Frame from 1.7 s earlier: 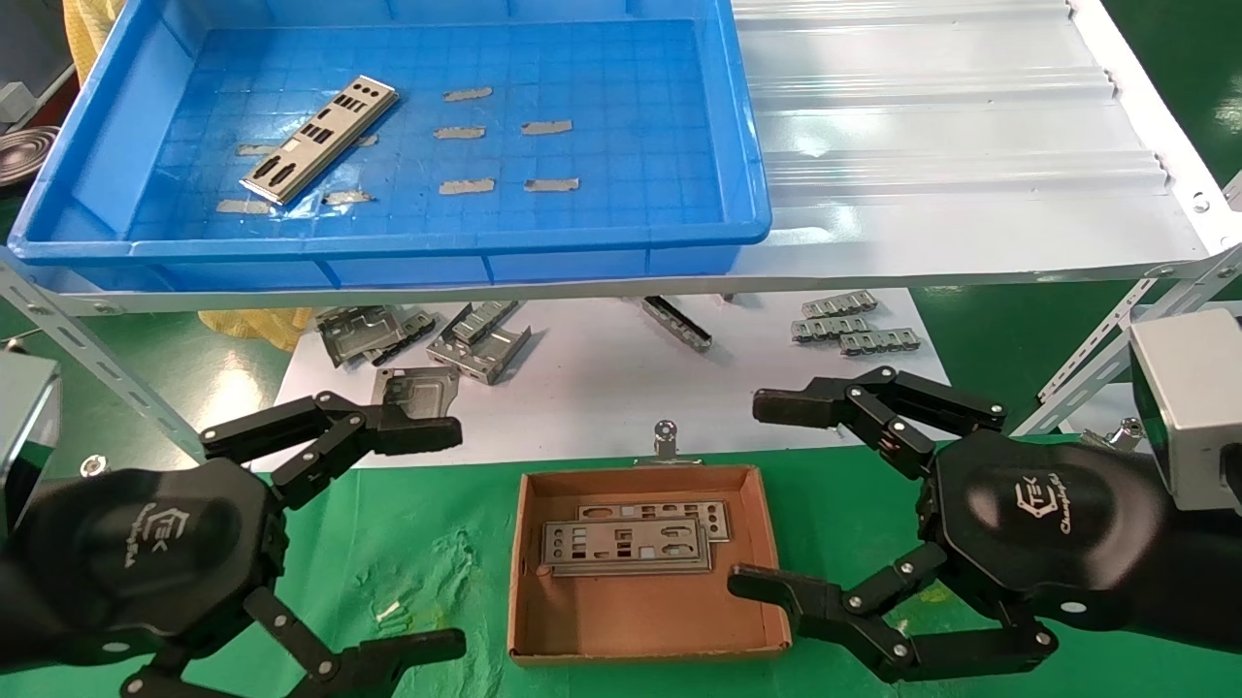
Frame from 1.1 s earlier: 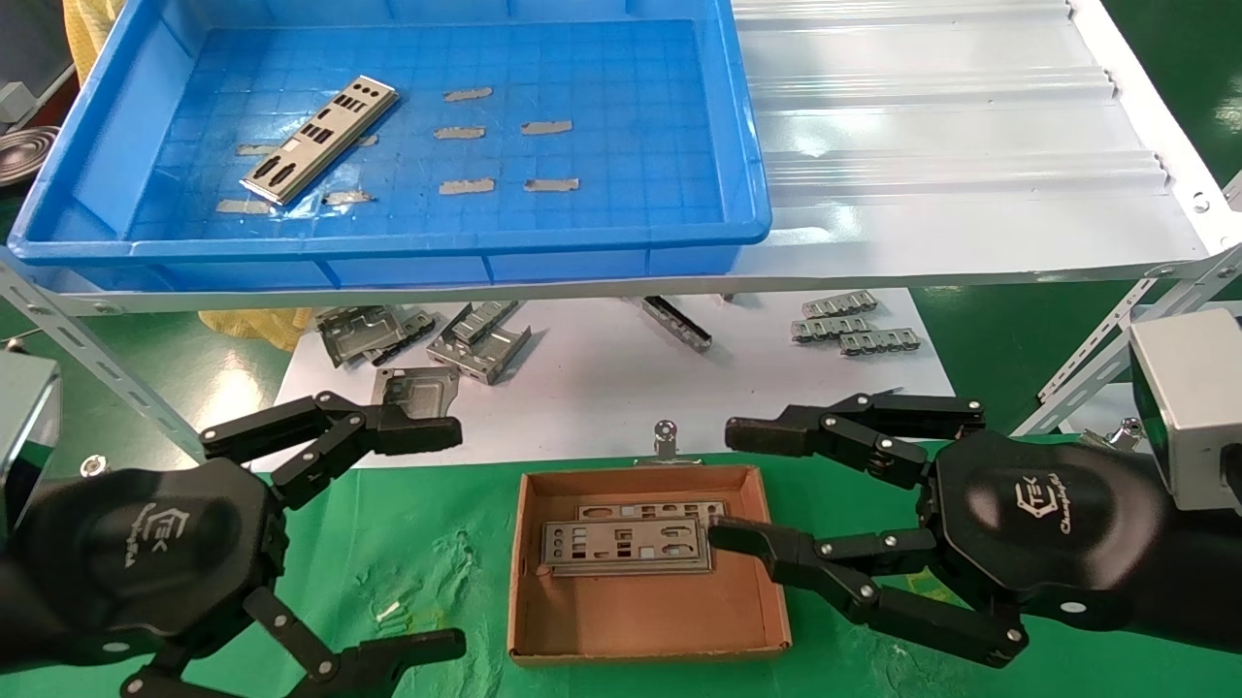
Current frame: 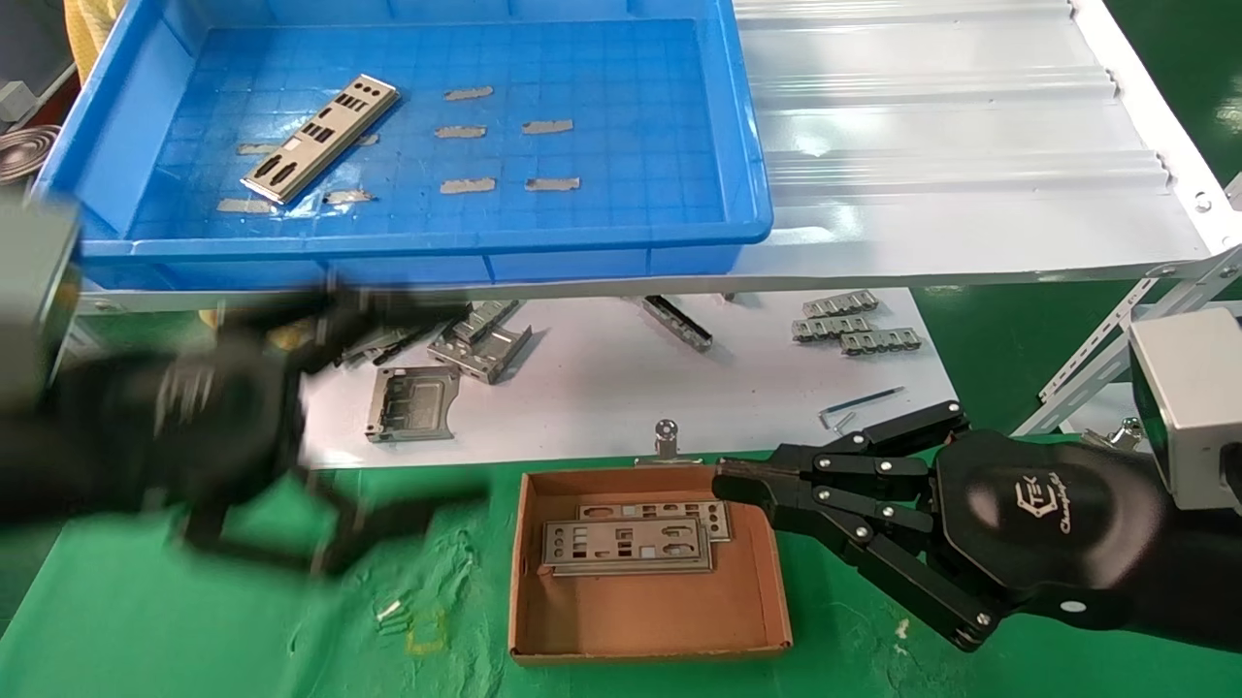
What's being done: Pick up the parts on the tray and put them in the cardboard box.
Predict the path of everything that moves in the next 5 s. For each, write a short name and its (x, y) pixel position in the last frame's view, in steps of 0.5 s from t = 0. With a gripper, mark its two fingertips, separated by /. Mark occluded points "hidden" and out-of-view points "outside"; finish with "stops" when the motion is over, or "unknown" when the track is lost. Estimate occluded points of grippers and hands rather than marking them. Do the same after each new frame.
perforated metal I/O shield plate: (320, 140) (320, 140) (320, 140) (320, 140) (320, 140) (322, 140) (310, 82) (391, 211) (496, 390) (569, 458) (644, 554)
robot's left gripper: (477, 433)/(457, 302) (468, 111)/(413, 44) (392, 88)/(326, 41) (385, 114)/(320, 71) (388, 116)/(330, 77) (383, 112)/(348, 90) (365, 46)/(339, 31) (426, 23)/(405, 1) (547, 246)/(540, 205) (626, 459)/(625, 420) (687, 554)/(686, 521)
robot's right gripper: (714, 484)/(715, 475) (714, 484)/(715, 475) (714, 484)/(715, 475) (714, 484)/(715, 475) (714, 484)/(715, 475) (714, 484)/(715, 475) (714, 487)/(716, 472) (716, 512)/(722, 450) (729, 556)/(740, 419) (743, 582)/(755, 403) (746, 587)/(758, 401)

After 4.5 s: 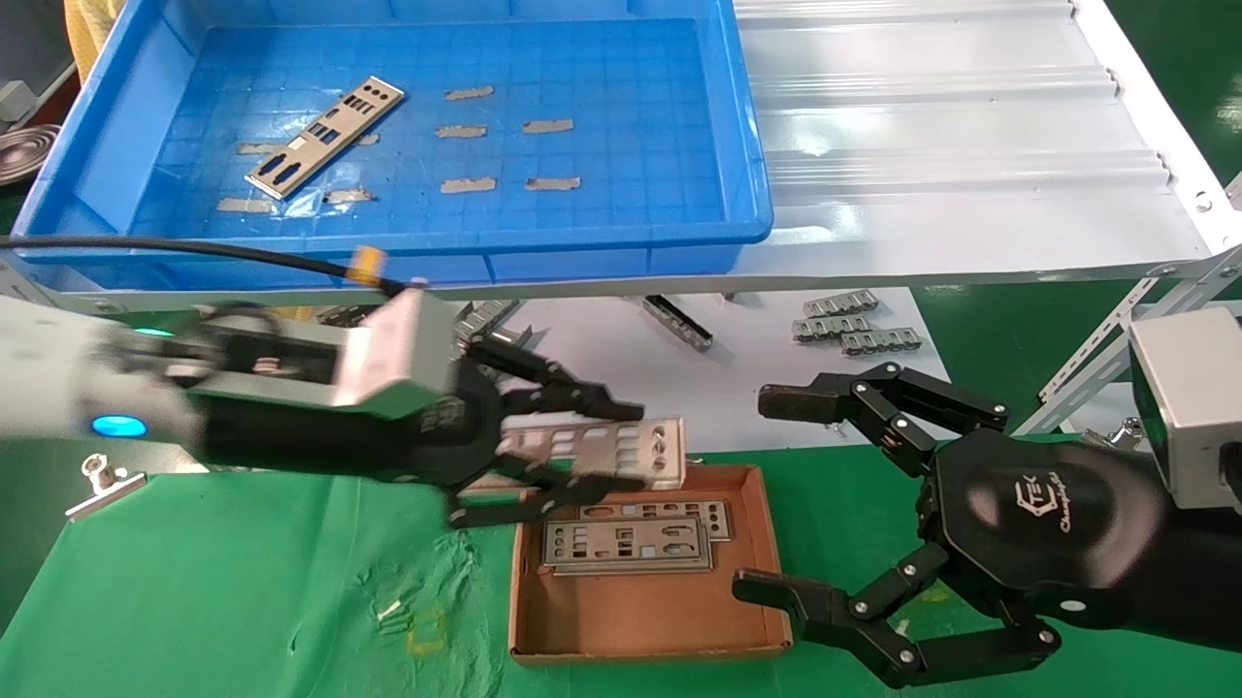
perforated metal I/O shield plate: (569, 458) (644, 554) (629, 545) stops
robot's left gripper: (626, 459)/(625, 420) (687, 554)/(686, 521) (679, 559)/(679, 527) (688, 556)/(686, 506) (691, 578)/(685, 486) (668, 567)/(657, 460) (616, 540)/(600, 428) (550, 536)/(534, 413) (481, 577)/(473, 429) (443, 636)/(444, 461) (446, 628)/(446, 457)

